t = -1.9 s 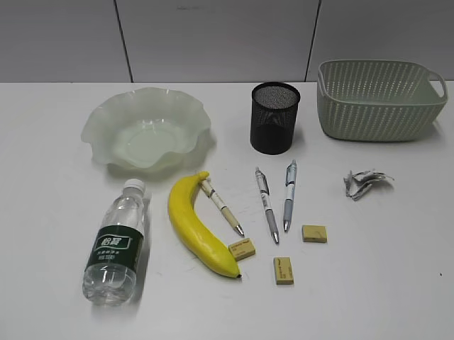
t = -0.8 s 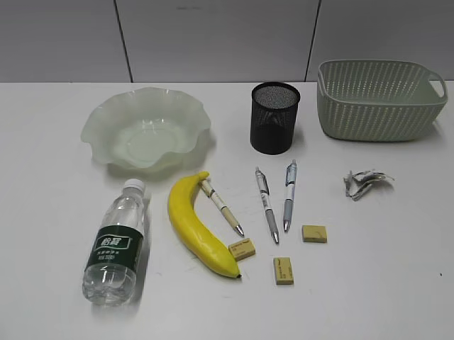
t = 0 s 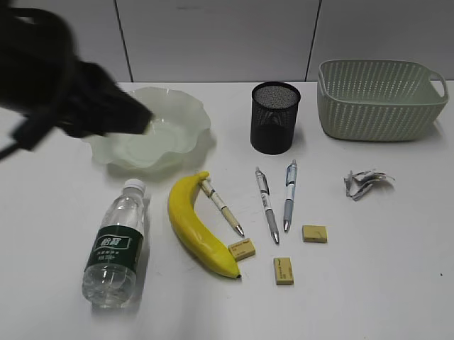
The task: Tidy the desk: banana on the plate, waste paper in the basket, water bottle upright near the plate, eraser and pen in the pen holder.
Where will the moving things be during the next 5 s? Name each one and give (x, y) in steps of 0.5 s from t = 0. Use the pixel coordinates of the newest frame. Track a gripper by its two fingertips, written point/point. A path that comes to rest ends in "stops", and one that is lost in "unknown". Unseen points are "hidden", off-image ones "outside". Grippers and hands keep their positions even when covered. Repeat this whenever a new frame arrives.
yellow banana: (195, 227) (195, 227) (195, 227) (195, 227) (192, 231) (181, 190) (163, 119) (154, 123) (149, 125) stops
robot's left gripper: (134, 113)/(148, 123) (181, 165)/(201, 169) (171, 168)/(203, 166) (165, 198)/(203, 197) (169, 213)/(192, 213) (181, 173)/(204, 172) (122, 95)/(144, 91) (108, 95)/(135, 85) (47, 32)/(77, 34) outside outside

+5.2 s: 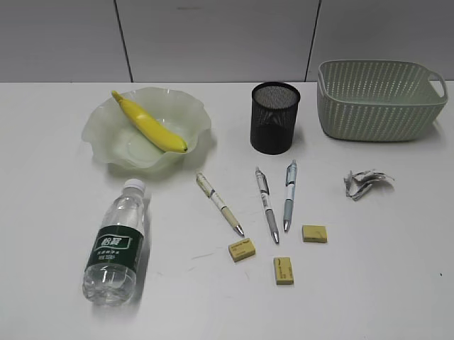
crumpled waste paper: (365, 183) (365, 183) (365, 183) (365, 183) (365, 183) (367, 182) (381, 149) (406, 67) hidden hidden hidden
robot's right gripper: outside outside outside (388, 158)/(430, 155) (363, 170)/(398, 169) (365, 178)/(394, 178) (378, 183)/(380, 183) (414, 60)/(416, 60) (385, 36)/(418, 29) (442, 80)/outside outside

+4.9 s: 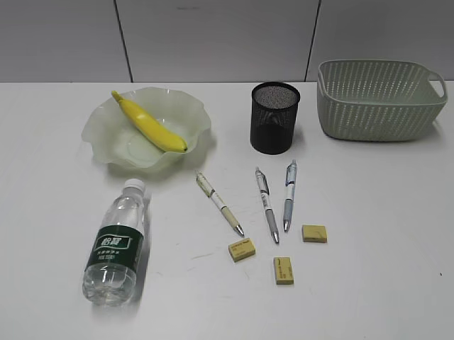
water bottle with green label: (117, 246) (117, 246) (117, 246) (117, 246) (112, 211) (105, 168) (102, 138) (115, 154) (126, 165) (126, 173) (123, 177)
robot's left gripper: outside outside (25, 192)/(60, 194) (105, 195)/(141, 201) (112, 211)/(139, 214) (101, 151)/(124, 154) (84, 106)/(105, 109) (103, 125)/(122, 130) (111, 132)/(130, 140) (114, 119)/(145, 136) outside/(27, 117)

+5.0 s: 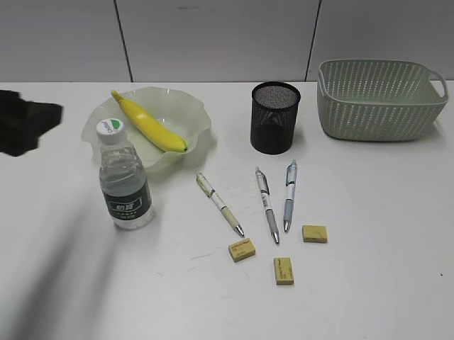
light blue pen: (290, 195) (290, 195) (290, 195) (290, 195) (290, 195) (296, 184) (308, 160) (300, 71) (267, 52) (274, 94) (273, 106)
robot's left gripper: (11, 106)/(48, 116) outside stops
robot's right gripper: outside outside outside (334, 147)/(358, 144) (285, 166)/(310, 167) (282, 176)/(303, 177) (289, 164)/(295, 165) (301, 8)/(307, 9) (263, 24)/(268, 23) (260, 75)/(279, 70) (347, 64)/(376, 56)

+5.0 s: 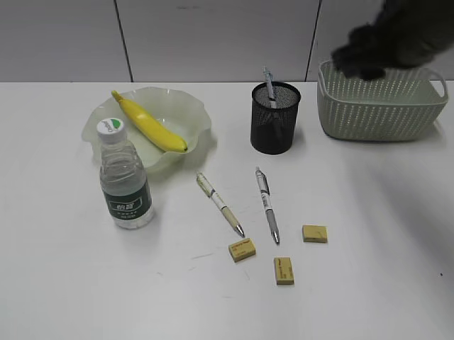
beige pen: (219, 203) (219, 203) (219, 203) (219, 203) (219, 203) (219, 203) (218, 203) (236, 149) (266, 64) (288, 54) (287, 74)
robot's left gripper: outside outside outside (179, 107)/(196, 119) (221, 147)/(256, 153) (201, 182)/(231, 179) (203, 193)/(221, 191) (230, 148)/(236, 147) (295, 4)/(302, 4) (295, 33)/(301, 34) (288, 47)/(303, 50)
robot's right gripper: (347, 64)/(376, 56) outside stops

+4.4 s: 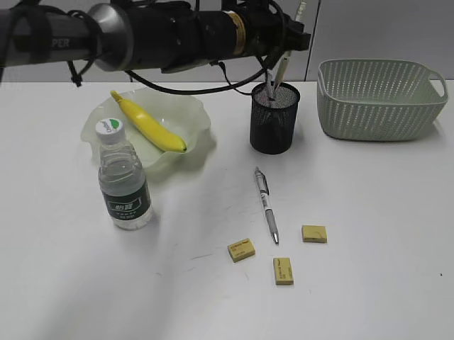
beige pen: (288, 50) (287, 70) (286, 90) (285, 106) (285, 106) (285, 106) (285, 106) (285, 106) hidden hidden hidden
grey and white pen: (267, 205) (267, 205) (267, 205) (267, 205) (267, 205) (267, 205) (267, 205) (267, 205) (267, 205) (270, 202) (278, 127)
robot's left gripper: (292, 31)/(298, 32) (291, 47)/(302, 50) (282, 3)/(300, 4) (162, 14)/(180, 21) outside outside stops
robot's right gripper: outside outside outside outside outside outside outside (317, 143)/(346, 135) (255, 185)/(285, 179) (257, 191)/(265, 189) outside

